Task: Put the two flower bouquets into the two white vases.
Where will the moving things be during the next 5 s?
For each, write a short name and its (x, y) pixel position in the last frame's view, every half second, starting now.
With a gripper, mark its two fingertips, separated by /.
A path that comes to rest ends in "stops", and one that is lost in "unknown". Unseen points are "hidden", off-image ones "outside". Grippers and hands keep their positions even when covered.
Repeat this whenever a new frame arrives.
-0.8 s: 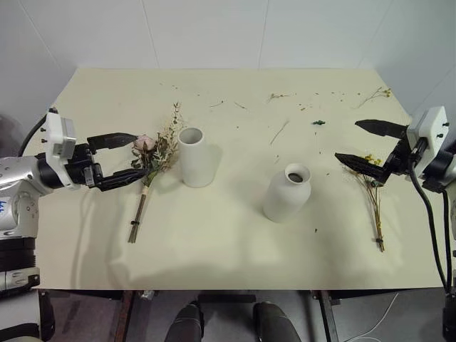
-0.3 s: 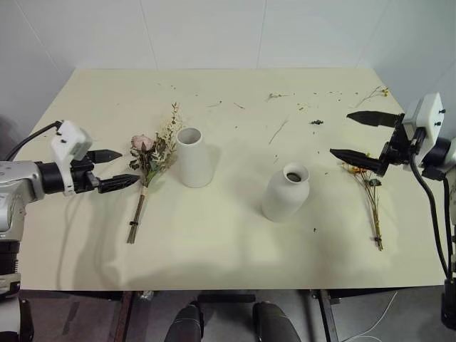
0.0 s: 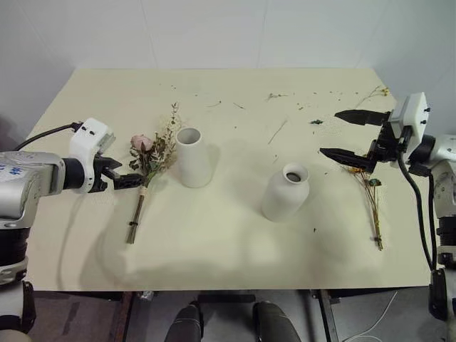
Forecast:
pink rose bouquet: (150, 164) (150, 164) (151, 160) (136, 83) (148, 32) (168, 39) (179, 63) (207, 85) (220, 93) (216, 93) (216, 93)
left gripper: (123, 165)/(145, 179) (133, 191)/(152, 203) (135, 188)/(143, 194) (140, 110)/(144, 113) (166, 60)/(171, 63) (187, 79)/(192, 83) (185, 105)/(201, 117) (166, 126)/(181, 154) (162, 145)/(170, 181) (171, 162)/(177, 202) (170, 164)/(177, 203)
right gripper: (334, 115)/(319, 149) (328, 114)/(316, 151) (327, 112)/(315, 151) (328, 108)/(315, 146) (330, 105)/(314, 142) (333, 107)/(314, 144) (342, 108)/(321, 143) (377, 121)/(353, 147) (395, 153)/(372, 170) (393, 193)/(373, 204) (379, 196)/(372, 202)

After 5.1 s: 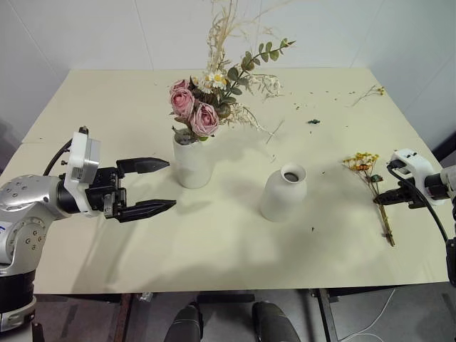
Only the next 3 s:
yellow flower bouquet: (373, 190) (367, 123) (403, 43) (351, 68) (309, 120) (298, 132) (294, 137)
left gripper: (170, 164)/(177, 202) (174, 151)/(180, 188) (187, 150)/(190, 186) (195, 151)/(197, 185) (193, 148)/(197, 183) (168, 152)/(174, 185) (153, 157)/(160, 189)
right gripper: (377, 197)/(373, 201) (373, 143)/(370, 145) (380, 66)/(375, 70) (326, 105)/(323, 109) (307, 140)/(300, 148) (353, 139)/(339, 162) (378, 135)/(360, 163)

